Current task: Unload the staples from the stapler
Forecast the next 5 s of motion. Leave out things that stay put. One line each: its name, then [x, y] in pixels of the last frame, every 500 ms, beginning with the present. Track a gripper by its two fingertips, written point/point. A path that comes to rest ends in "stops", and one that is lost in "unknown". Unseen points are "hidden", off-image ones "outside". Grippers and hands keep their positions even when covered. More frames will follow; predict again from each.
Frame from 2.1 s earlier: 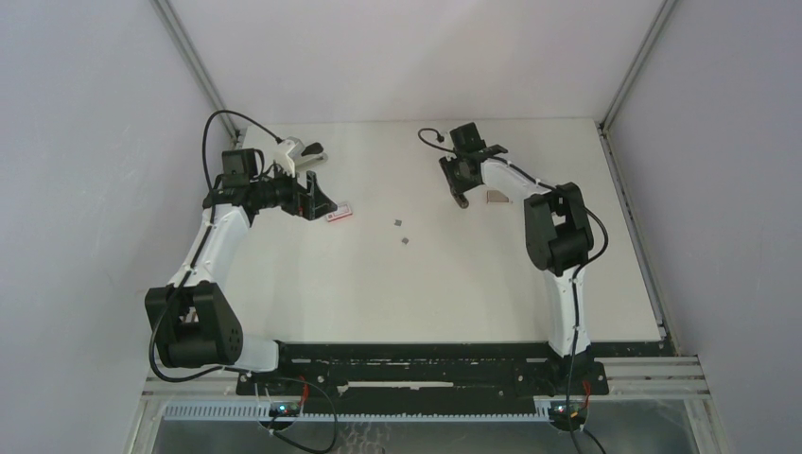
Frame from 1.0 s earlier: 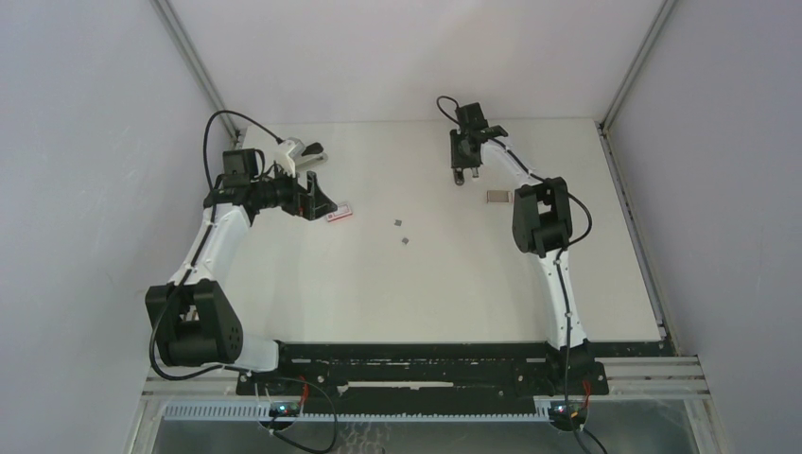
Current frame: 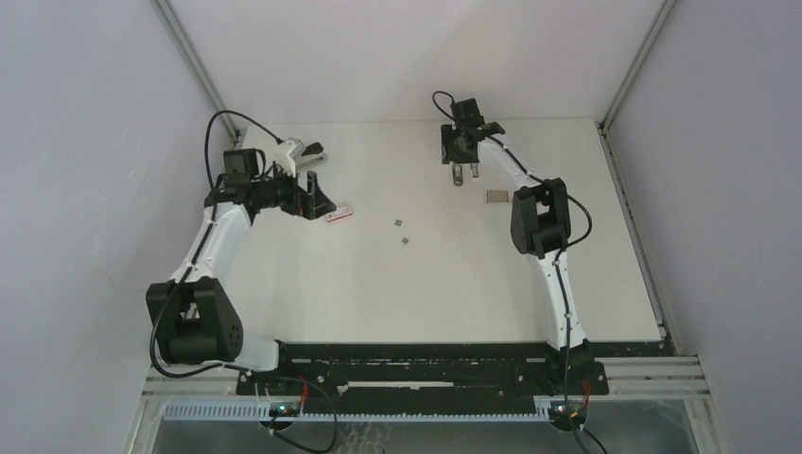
large beige and black stapler: [302, 159] [302, 159] [302, 159] [302, 159] [302, 159] [302, 159] [304, 161] [308, 165] [315, 168] [330, 166] [340, 166]
robot's left gripper: [312, 198]/[335, 206] [294, 170]/[321, 177] [287, 139]/[313, 148] [280, 143]/[306, 156] [245, 132]/[276, 141] [241, 140]/[270, 151] [254, 145]/[281, 160] [265, 154]/[292, 168] [282, 153]/[307, 168] [301, 147]/[326, 164] [307, 137]/[331, 155]
robot's right gripper: [446, 162]/[462, 161] [450, 151]/[483, 144] [447, 202]/[474, 184] [445, 210]/[467, 189] [444, 215]/[466, 193] [441, 218]/[464, 195] [438, 221]/[460, 197] stops

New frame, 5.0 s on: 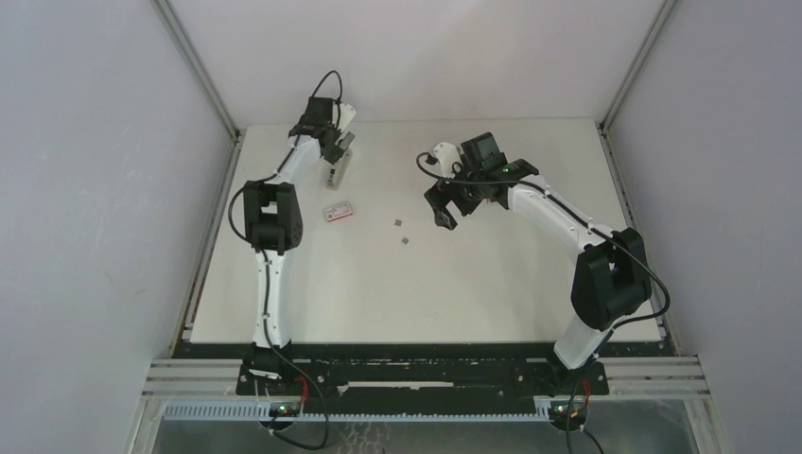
large beige and black stapler: [338, 166] [359, 172] [377, 177] [378, 178] [378, 178] [378, 178] [378, 177] [384, 186] [392, 203] [396, 220] [402, 235]
small gray staple strip: [399, 223] [399, 223] [399, 223] [399, 223] [399, 223] [399, 223] [399, 223] [399, 223] [399, 223] [401, 230] [409, 244]
robot's left gripper: [306, 137]/[331, 155] [325, 143]/[348, 162] [352, 149]/[373, 170] [350, 142]/[377, 156] [364, 150]/[391, 159] [371, 161]/[394, 167] [376, 164]/[388, 167] [383, 166]/[390, 168] [398, 190]/[404, 195] [407, 208]/[411, 214] [411, 225]/[414, 231]
robot's right gripper: [436, 223]/[458, 198] [436, 223]/[457, 198] [436, 222]/[457, 197] [437, 221]/[459, 196] [456, 205]/[482, 183] [461, 200]/[487, 178] stops

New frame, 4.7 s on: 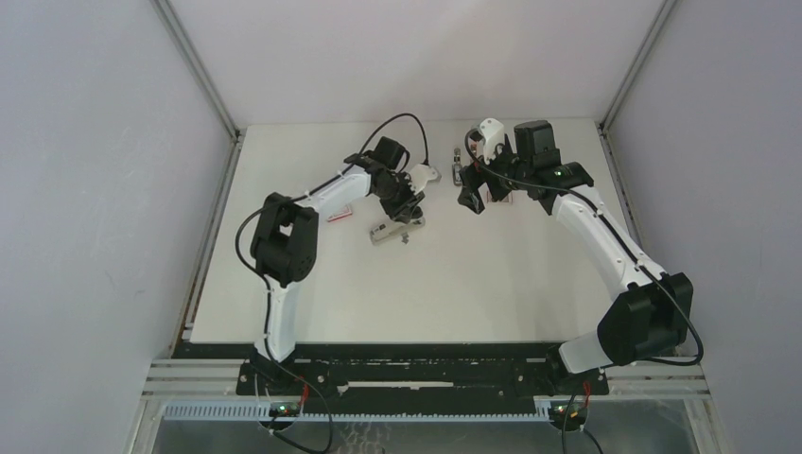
large beige and black stapler: [396, 226] [407, 243] [409, 243] [409, 226] [407, 219] [407, 220] [409, 224] [412, 227] [413, 230] stops
small gray staple strip: [403, 235] [415, 253] stops
small gray staple strip: [405, 241] [410, 257] stops
robot's left gripper: [406, 216]/[409, 222] [416, 232]/[419, 239] [416, 233]/[419, 240] [414, 213]/[417, 220] [409, 205]/[413, 212] [409, 207]/[413, 214] [414, 210]/[418, 217] [417, 212]/[421, 220] [419, 216]/[423, 223] [419, 217]/[423, 224] [425, 213]/[434, 231]
robot's right gripper: [459, 200]/[484, 177] [462, 198]/[488, 175] [472, 191]/[500, 173] [463, 198]/[482, 191] [451, 199]/[459, 204] [436, 205]/[442, 211] [436, 209]/[439, 214] [432, 213]/[435, 217] [427, 220]/[429, 222] stops

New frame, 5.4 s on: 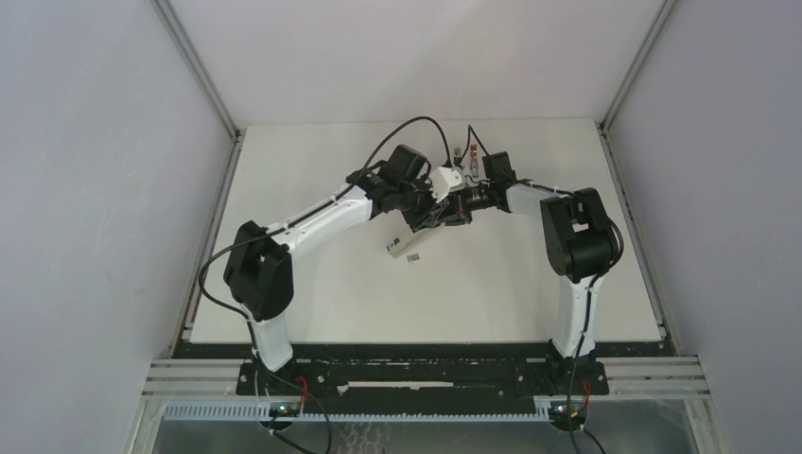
large beige and black stapler: [415, 235] [415, 232] [416, 219] [415, 216] [416, 214] [420, 214] [425, 208] [421, 213] [414, 218] [411, 222] [410, 224]
robot's left gripper: [431, 217]/[435, 224] [429, 213]/[433, 220] [411, 199]/[415, 205] [399, 202]/[404, 208] [401, 202]/[405, 208] [414, 202]/[418, 208] [417, 199]/[422, 206] [417, 200]/[422, 206] [413, 203]/[417, 210] stops
robot's right gripper: [427, 222]/[428, 223] [431, 220]/[432, 221] [436, 209]/[437, 210] [435, 207]/[435, 208] [434, 206]/[436, 209] [440, 205]/[443, 209] [445, 197]/[449, 202] [449, 206]/[455, 211] [454, 202]/[460, 208] [437, 197]/[443, 202] [432, 205]/[438, 209]

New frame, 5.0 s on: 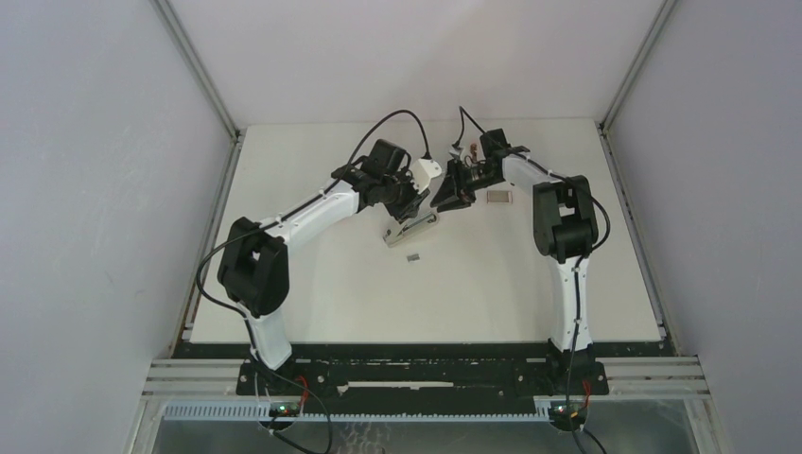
robot's left gripper: [412, 207]/[416, 214] [412, 208]/[416, 214] [412, 208]/[416, 215] [413, 210]/[417, 216] [413, 210]/[417, 216] [413, 210]/[417, 216] [413, 210]/[417, 217] [397, 210]/[401, 217] [365, 226]/[369, 233] [350, 247]/[354, 253] [339, 256]/[348, 270]
robot's right gripper: [432, 205]/[438, 209] [431, 210]/[437, 214] [426, 213]/[431, 218] [423, 216]/[427, 221] [421, 218]/[424, 222] [419, 220]/[422, 224] [420, 221]/[421, 223] [430, 218]/[431, 220] [434, 214]/[435, 216] [434, 214]/[436, 217] [439, 209]/[440, 212]

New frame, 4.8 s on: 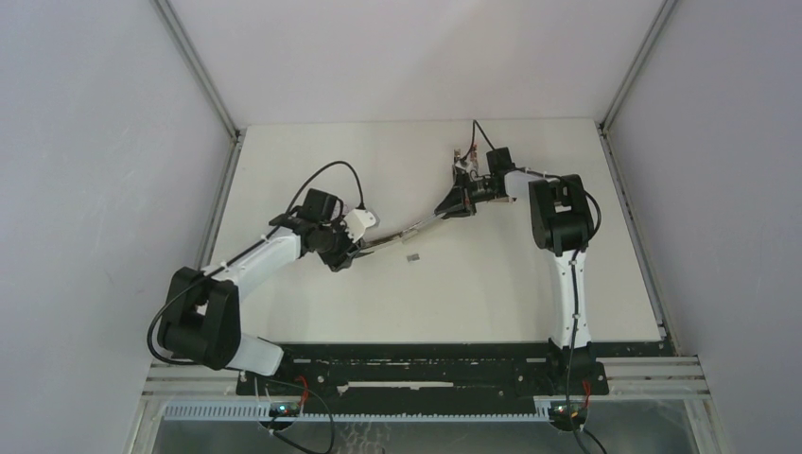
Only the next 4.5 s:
large beige and black stapler: [397, 236] [402, 231] [401, 225] [395, 225] [390, 227] [388, 229] [387, 231] [385, 231] [385, 228] [374, 223]
robot's left gripper: [341, 253]/[349, 265] [340, 255]/[352, 273] [364, 225]/[377, 242] [383, 212]/[392, 225] [392, 219]/[398, 228] [395, 227]/[398, 233] [397, 231]/[399, 234] [397, 234]/[399, 236] [395, 229]/[397, 232] [383, 222]/[388, 226]
robot's right gripper: [437, 211]/[438, 214] [439, 208]/[440, 210] [438, 200]/[439, 202] [432, 195]/[433, 196] [426, 198]/[427, 200] [424, 198]/[424, 199] [421, 200]/[421, 201] [423, 202]/[423, 203] [438, 189]/[440, 191] [452, 183]/[456, 184]

